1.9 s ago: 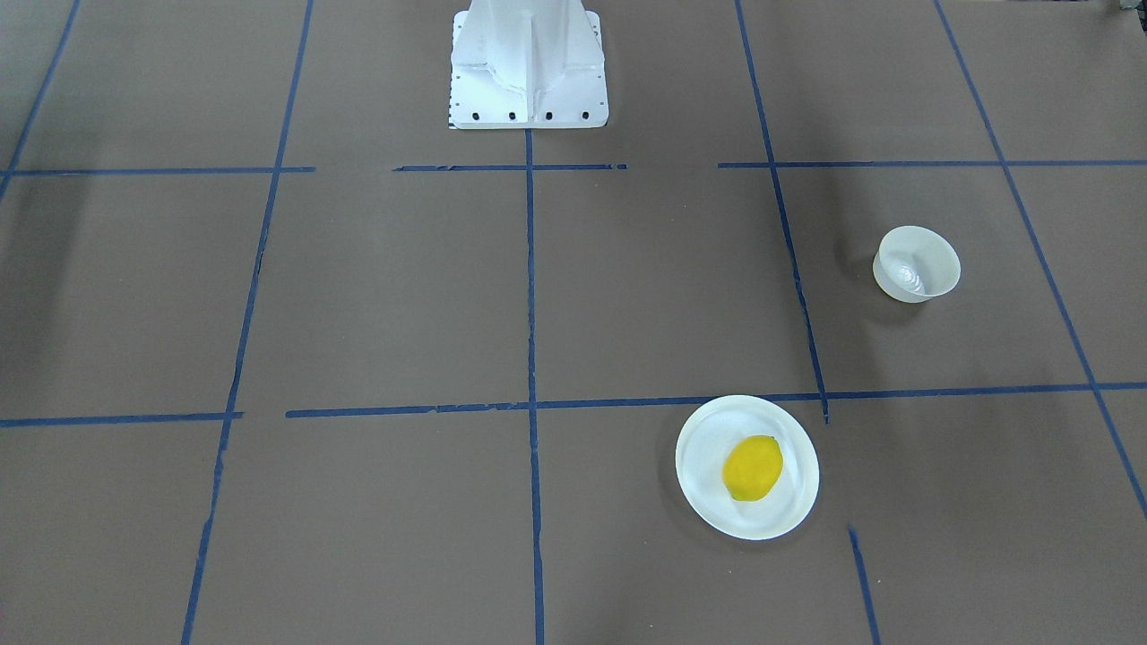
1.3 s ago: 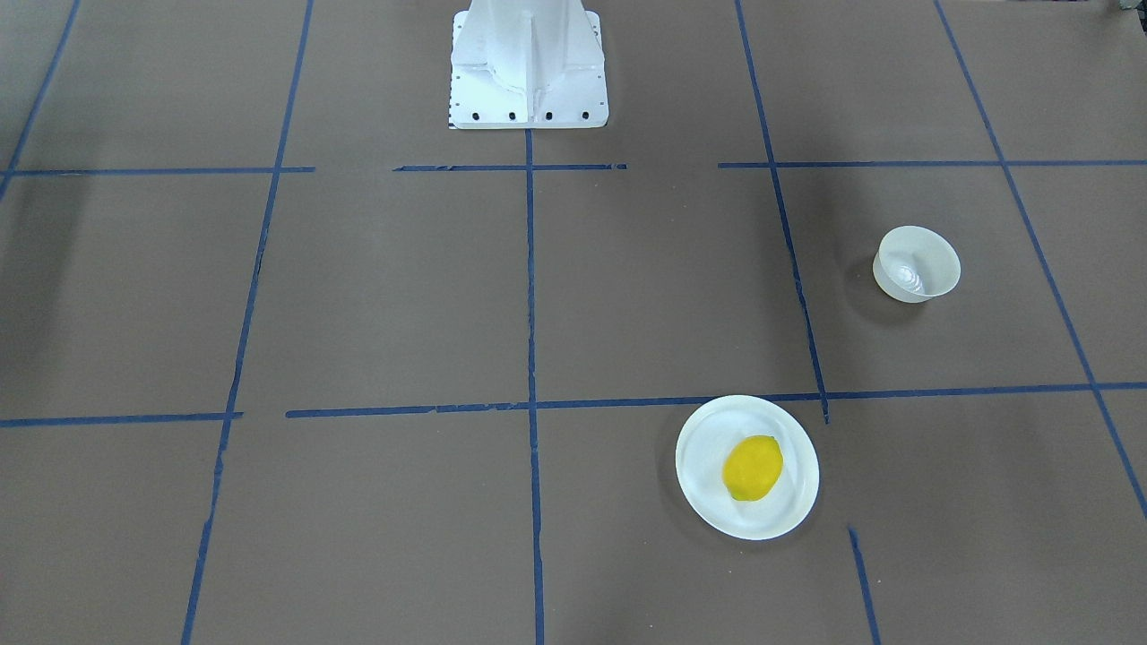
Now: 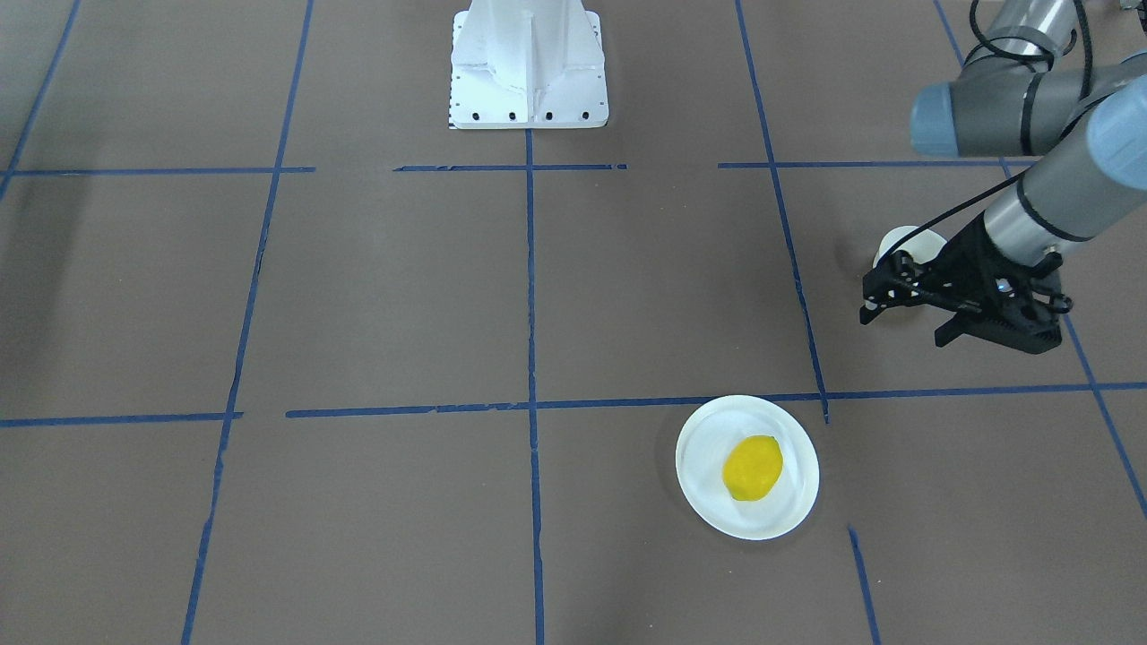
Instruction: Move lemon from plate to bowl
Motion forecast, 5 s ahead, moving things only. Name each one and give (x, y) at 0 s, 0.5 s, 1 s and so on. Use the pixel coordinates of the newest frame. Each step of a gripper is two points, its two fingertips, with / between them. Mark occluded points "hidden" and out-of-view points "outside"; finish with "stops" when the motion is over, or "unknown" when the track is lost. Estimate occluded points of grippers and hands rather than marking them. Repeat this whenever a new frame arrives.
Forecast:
yellow lemon: (753, 468) (753, 468) (753, 468) (753, 468) (753, 468) (753, 469) (757, 475) (791, 438) (859, 359) (922, 275) (926, 250)
black robot gripper: (866, 319)/(941, 340) (786, 387)/(856, 410) (750, 440)/(816, 469) (738, 453)/(802, 478) (728, 459)/(792, 478) (721, 464)/(784, 478) (728, 467)/(786, 478) (762, 427)/(820, 431) (829, 350)/(889, 345) (891, 272)/(951, 260) (896, 248)/(953, 236)

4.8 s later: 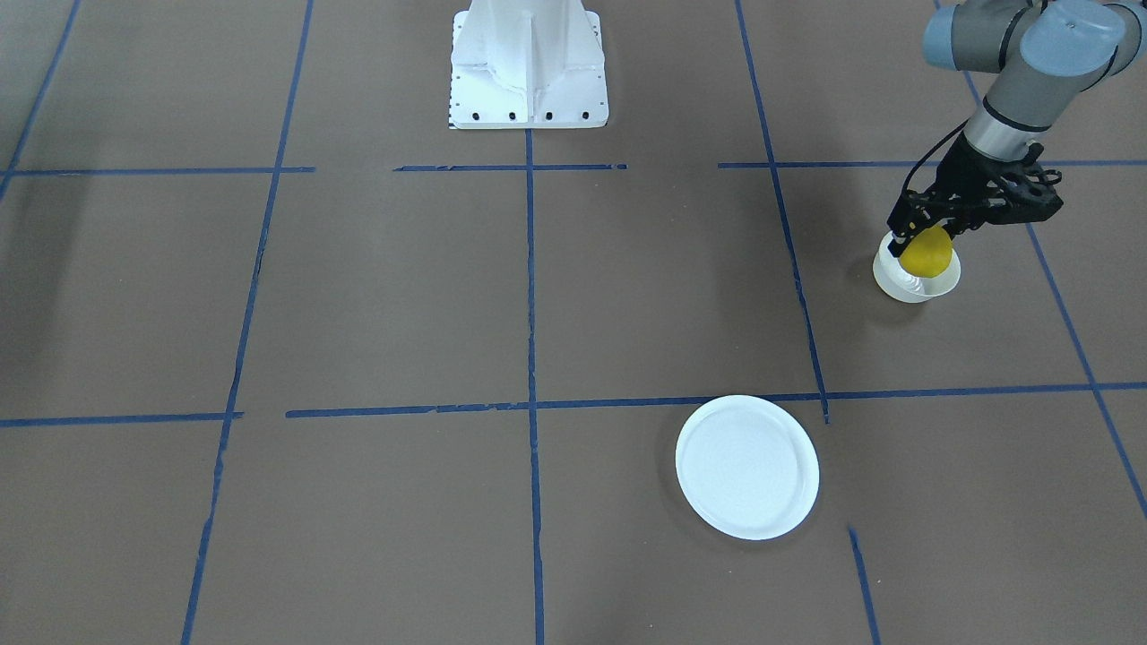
black robot gripper: (896, 249)/(954, 237) (895, 246)/(953, 235) (896, 243)/(953, 233) (908, 239)/(968, 236) (921, 234)/(983, 239) outside outside outside outside outside outside

